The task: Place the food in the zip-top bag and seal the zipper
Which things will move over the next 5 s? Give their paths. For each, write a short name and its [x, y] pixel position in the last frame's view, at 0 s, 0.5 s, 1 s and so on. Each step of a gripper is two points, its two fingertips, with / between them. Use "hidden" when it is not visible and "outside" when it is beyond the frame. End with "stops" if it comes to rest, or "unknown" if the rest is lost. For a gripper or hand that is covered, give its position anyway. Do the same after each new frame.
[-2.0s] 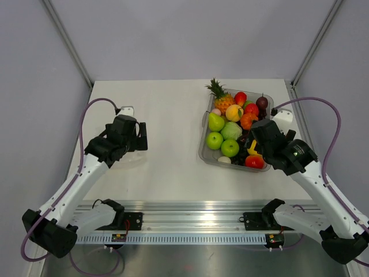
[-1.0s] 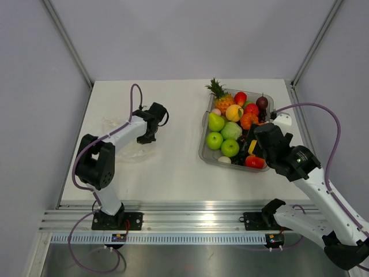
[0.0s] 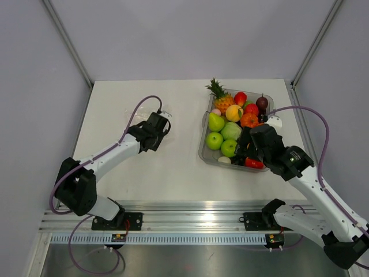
clear zip-top bag: [150, 124] [149, 124] [149, 124] [165, 130] [172, 142] [173, 141] [174, 140] stops
robot's left gripper: [144, 139]/[152, 143] [146, 138]/[152, 143] [148, 135]/[148, 135] [166, 132]/[166, 132] [174, 138]/[174, 138] [167, 143]/[167, 143] [167, 144]/[176, 144] [170, 143]/[178, 142] [172, 143]/[172, 143] [166, 140]/[166, 140] [167, 141]/[167, 141]
robot's right gripper: [238, 146]/[259, 151] [236, 145]/[257, 151] [238, 146]/[259, 152] [212, 145]/[232, 147] [187, 141]/[203, 144] [192, 142]/[192, 142] [187, 139]/[187, 139] [187, 140]/[187, 140] [188, 140]/[188, 140] [195, 146]/[195, 146] [209, 132]/[225, 135]

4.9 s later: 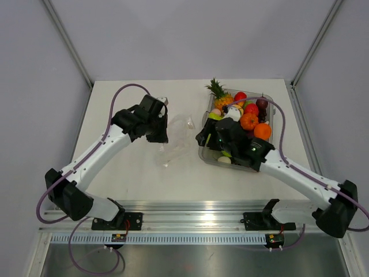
green pear: [216, 122] [216, 122] [216, 122] [216, 122] [217, 121] [203, 126] [188, 134] [176, 149] [173, 152] stops
robot's left gripper: [167, 141]/[167, 141] [167, 141]/[167, 141] [168, 138]/[168, 138] [169, 138]/[169, 138] [169, 138]/[169, 138] [172, 139]/[172, 139] [178, 139]/[178, 139] stops
robot's right gripper: [197, 136]/[211, 139] [223, 130]/[243, 133] [212, 126]/[229, 123] [208, 122]/[224, 120] [213, 119]/[227, 118] [197, 124]/[212, 121] [183, 130]/[198, 128] [194, 125]/[210, 124] [223, 142]/[243, 143] [221, 147]/[240, 146] [222, 148]/[239, 148]

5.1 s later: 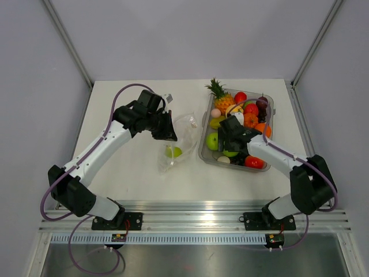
green pear: [174, 152] [174, 152] [171, 152] [166, 154] [164, 155] [164, 155] [164, 155] [165, 155] [167, 154] stops
green apple: [231, 148] [229, 133] [192, 132] [181, 148] [177, 144] stops
green apple: [214, 141] [214, 141] [214, 141] [214, 141] [214, 141] [215, 141] [218, 139] [225, 131] [219, 120] [194, 135] [181, 149]
robot's right gripper: [223, 147]/[240, 147] [220, 126]/[238, 127] [187, 127]/[204, 125] [194, 124]/[211, 123] [215, 139]/[233, 144] [208, 138]/[226, 143] [213, 136]/[226, 140] [221, 129]/[235, 134] [216, 119]/[230, 122] [188, 133]/[207, 132] [218, 122]/[238, 124]

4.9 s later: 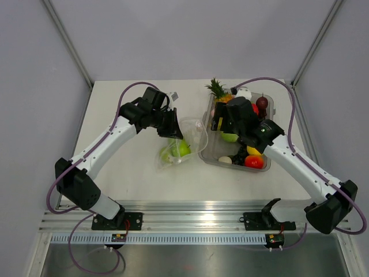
green pear: [168, 155] [168, 155] [168, 155] [168, 155] [168, 155] [169, 156] [168, 161] [162, 161] stops
pale green cabbage: [231, 132] [231, 132] [230, 131] [232, 130] [230, 124] [197, 128] [190, 137] [187, 144] stops
red tomato: [254, 162] [254, 162] [254, 161] [254, 160] [254, 160] [254, 160] [254, 160] [254, 160] [254, 160] [253, 160] [247, 159]
robot's right gripper: [212, 122]/[230, 123] [222, 135]/[241, 132] [222, 132]/[240, 127] [227, 131]/[237, 129] [228, 124]/[239, 124] [197, 128]/[207, 127] [185, 132]/[202, 131] [213, 117]/[234, 119] [244, 145]/[263, 148] [244, 153]/[262, 158] [238, 154]/[255, 160]

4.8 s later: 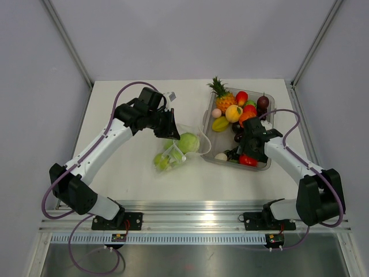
clear zip-top bag: [182, 148] [182, 148] [181, 147] [181, 146] [178, 149] [174, 153] [172, 154] [175, 150] [178, 149] [178, 148] [180, 140]
green pear: [162, 162] [162, 162] [162, 161] [162, 160] [167, 166] [166, 172] [158, 171] [159, 164] [162, 163] [162, 165] [175, 162]
green apple: [172, 147] [172, 147] [171, 145] [170, 142] [166, 147] [160, 152] [160, 152] [170, 146] [171, 144] [170, 144] [182, 144]
green apple: [177, 154] [177, 154] [177, 154] [178, 154] [180, 156] [177, 159] [172, 162] [175, 159] [177, 158] [177, 158] [184, 154]
pale green cabbage: [188, 143] [188, 143] [188, 142] [189, 141] [184, 144] [178, 149] [178, 151] [184, 146] [187, 145] [187, 145] [185, 133]
red tomato: [248, 159] [244, 157] [243, 140] [228, 125] [203, 131] [187, 141] [183, 152] [181, 154] [184, 154] [183, 153] [179, 148]
white egg: [221, 157] [217, 155] [212, 154] stops
robot's left gripper: [180, 138]/[180, 138] [180, 138]/[180, 138] [180, 137]/[180, 137] [186, 138]/[186, 138] [187, 135]/[187, 135] [184, 138]/[184, 138] [183, 137]/[183, 137] [186, 135]/[186, 135] [186, 134]/[186, 134] [186, 134]/[186, 134] [170, 131]/[170, 131]
robot's right gripper: [242, 155]/[258, 160] [238, 154]/[254, 160] [241, 141]/[256, 147] [225, 121]/[240, 126] [189, 130]/[203, 133] [181, 135]/[194, 138] [179, 152]/[190, 152] [175, 151]/[187, 154] [185, 144]/[201, 146] [203, 148]/[216, 151] [192, 125]/[192, 125]

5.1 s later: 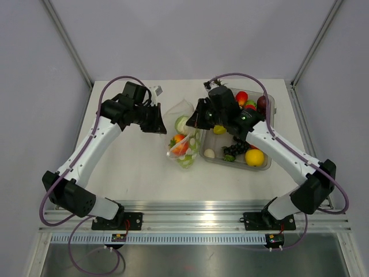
clear zip-top bag: [181, 135] [172, 137] [167, 131] [172, 141] [176, 144] [178, 141] [179, 139] [179, 139] [181, 140] [181, 140] [178, 144]
green pear: [185, 160] [166, 163] [154, 155] [164, 165] [162, 166] [165, 165] stops
green apple: [192, 144] [176, 145] [166, 139] [170, 137] [174, 138] [171, 138] [170, 137] [170, 137] [170, 137] [171, 137] [170, 140]
green apple: [190, 152] [172, 154] [164, 147] [175, 153] stops
pale green cabbage: [185, 126] [172, 130] [167, 123] [177, 135] [180, 139] [180, 136] [181, 134] [182, 135] [183, 135] [184, 136] [182, 138]
red tomato: [179, 145] [167, 148] [158, 144] [162, 149] [166, 151] [170, 150] [172, 148] [173, 149] stops
bunch of black grapes: [235, 150] [235, 150] [235, 150] [235, 150] [235, 150] [235, 150] [235, 150] [235, 150] [234, 145] [231, 136] [198, 128]
robot's left gripper: [166, 131]/[166, 131] [158, 134]/[158, 134] [159, 124]/[159, 124] [160, 132]/[160, 132] [166, 131]/[166, 131] [172, 130]/[172, 130] [175, 129]/[175, 129] [177, 129]/[177, 129] [177, 130]/[177, 130] stops
robot's right gripper: [188, 124]/[188, 124] [189, 128]/[189, 128] [190, 125]/[190, 125] [195, 132]/[195, 132] [198, 129]/[208, 129] [232, 122]/[247, 128] [231, 144]/[244, 153] [229, 145]/[240, 154] [231, 143]/[233, 145] [228, 130]/[230, 132] [196, 125]/[199, 126]

